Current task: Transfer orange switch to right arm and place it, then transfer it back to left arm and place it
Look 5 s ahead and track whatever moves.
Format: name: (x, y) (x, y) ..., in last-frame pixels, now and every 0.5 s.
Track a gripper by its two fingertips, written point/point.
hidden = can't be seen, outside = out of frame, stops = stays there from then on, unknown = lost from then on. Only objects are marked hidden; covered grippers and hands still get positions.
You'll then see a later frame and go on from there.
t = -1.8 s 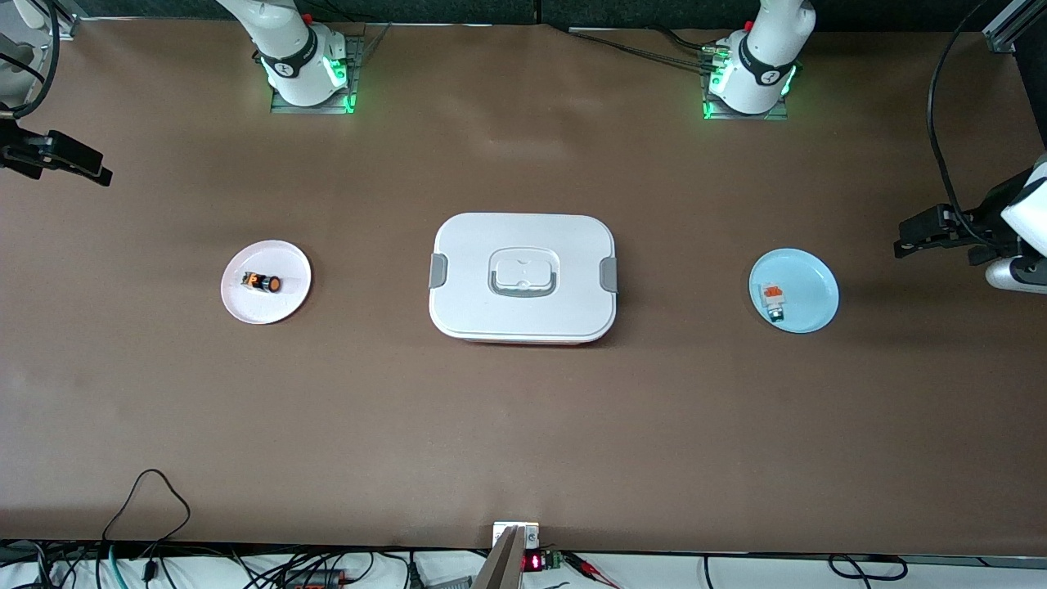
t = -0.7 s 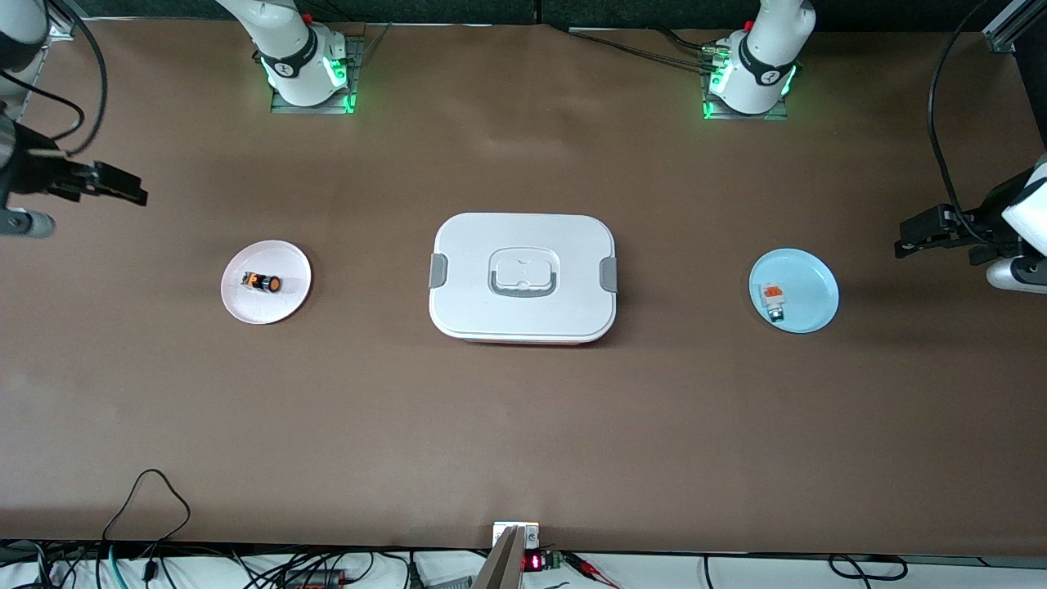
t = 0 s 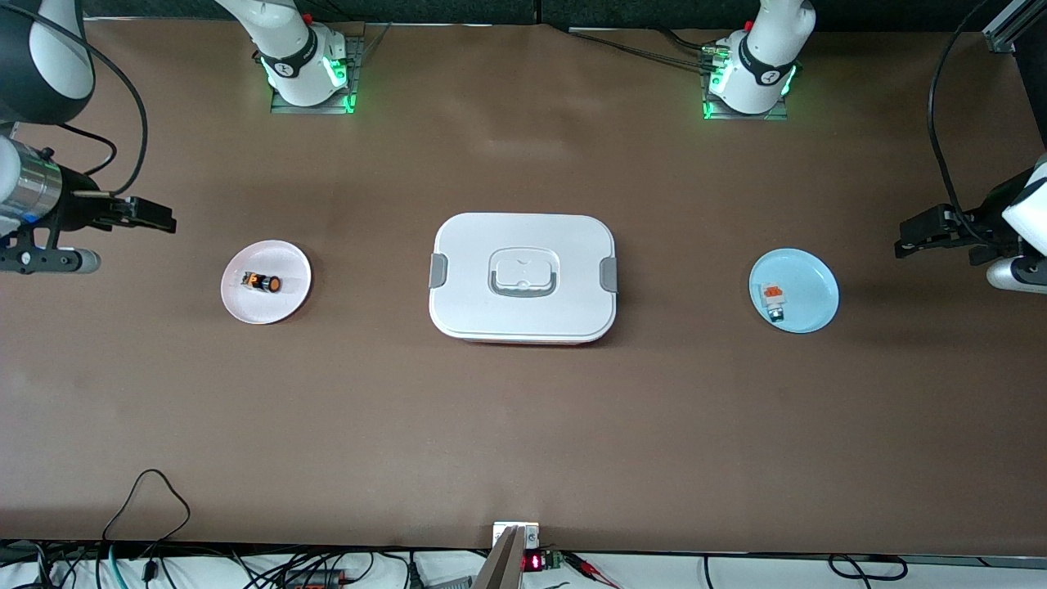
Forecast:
robot's right gripper: (112, 229)/(171, 231) (137, 264)/(192, 265) (175, 270)/(223, 274) (206, 277)/(250, 280) (221, 282)/(263, 286) (233, 283)/(274, 288) (236, 284)/(276, 289) (238, 278)/(277, 283) (239, 277)/(278, 282) (246, 279)/(276, 282) (254, 287)/(285, 289)

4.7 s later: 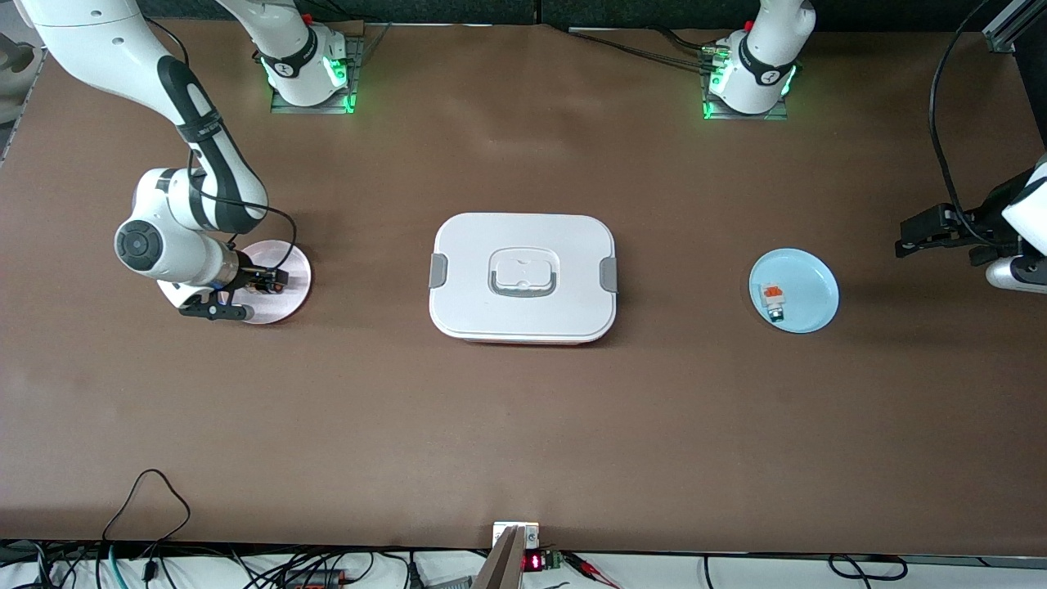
black and orange switch: (265, 280) (246, 288) (227, 296) (209, 304) (272, 301) (341, 290) (430, 258) (497, 246) (547, 250) (595, 254) (596, 254)
robot's left gripper: (898, 252)/(967, 260) (899, 252)/(967, 260) (895, 247)/(963, 255) (892, 244)/(960, 252) (888, 244)/(954, 252) (884, 236)/(949, 244) (881, 232)/(945, 240) (851, 210)/(910, 222) (730, 187)/(746, 208) (711, 255)/(698, 264) (603, 261)/(603, 270)
robot's right gripper: (251, 281)/(282, 284) (251, 293)/(283, 294) (223, 301)/(259, 298) (192, 309)/(234, 296) (257, 314)/(293, 286) (330, 320)/(360, 277) (425, 298)/(442, 245) (501, 274)/(509, 221) (568, 277)/(578, 224) (599, 284)/(609, 231) (600, 288)/(610, 234)

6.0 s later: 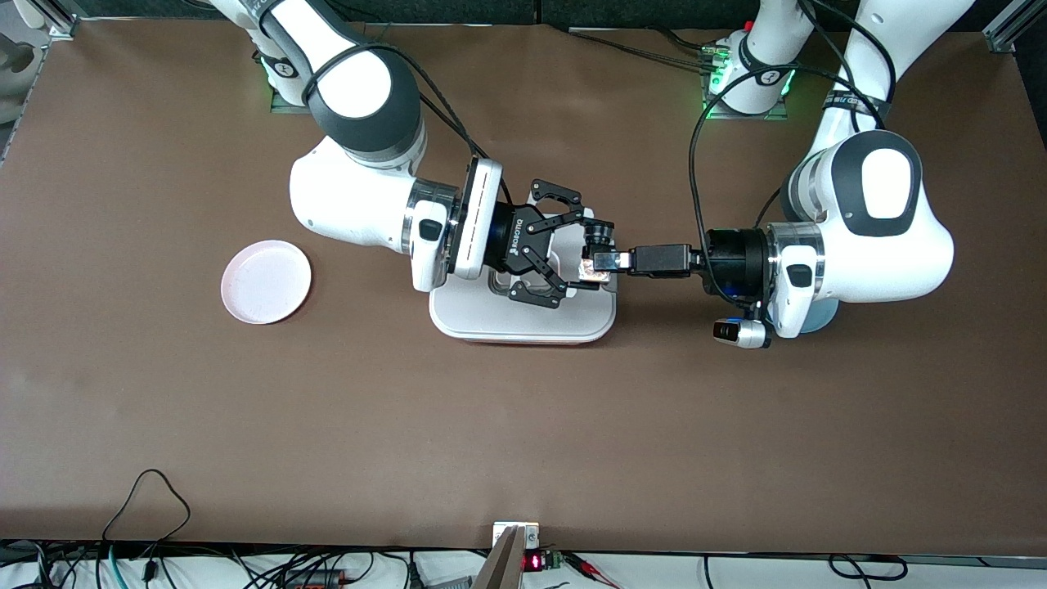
robot's left gripper: (592, 262)/(592, 265) (590, 260)/(590, 262) (594, 262)/(599, 267) (635, 252)/(648, 261) (703, 272)/(717, 284) (741, 284)/(752, 298) (787, 314)/(795, 330) (815, 319)/(821, 334) (812, 303)/(817, 318) (806, 299)/(811, 313) (805, 289)/(817, 323)
robot's right gripper: (601, 287)/(612, 233) (597, 295)/(611, 225) (577, 306)/(593, 237) (466, 338)/(485, 267) (400, 346)/(413, 282) (360, 316)/(379, 261) (308, 293)/(343, 260) (212, 272)/(262, 253) (172, 239)/(229, 232) (92, 220)/(159, 219) (20, 225)/(84, 232)

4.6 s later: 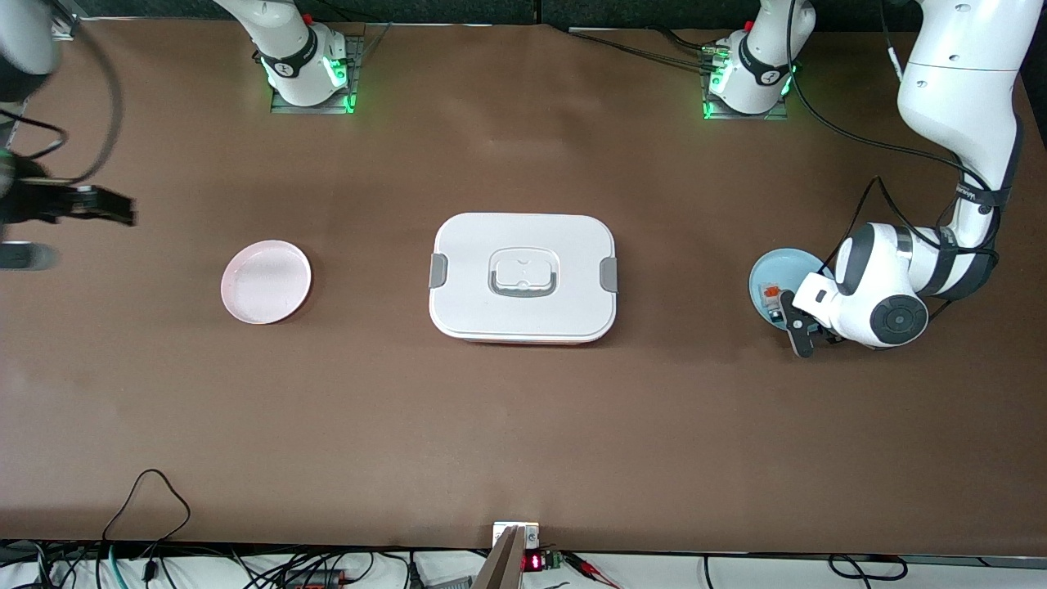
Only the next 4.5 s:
robot's left gripper: (806, 298)/(811, 314) (806, 285)/(820, 325) (816, 277)/(847, 316) (835, 268)/(891, 297) (860, 232)/(929, 237) (897, 213)/(968, 215) (899, 201)/(971, 209) (903, 204)/(976, 211) (906, 205)/(978, 211) (912, 208)/(984, 213)
robot's right gripper: (56, 221)/(126, 224) (25, 224)/(88, 231) (46, 220)/(107, 226) (44, 197)/(106, 203) (47, 200)/(112, 204) stops

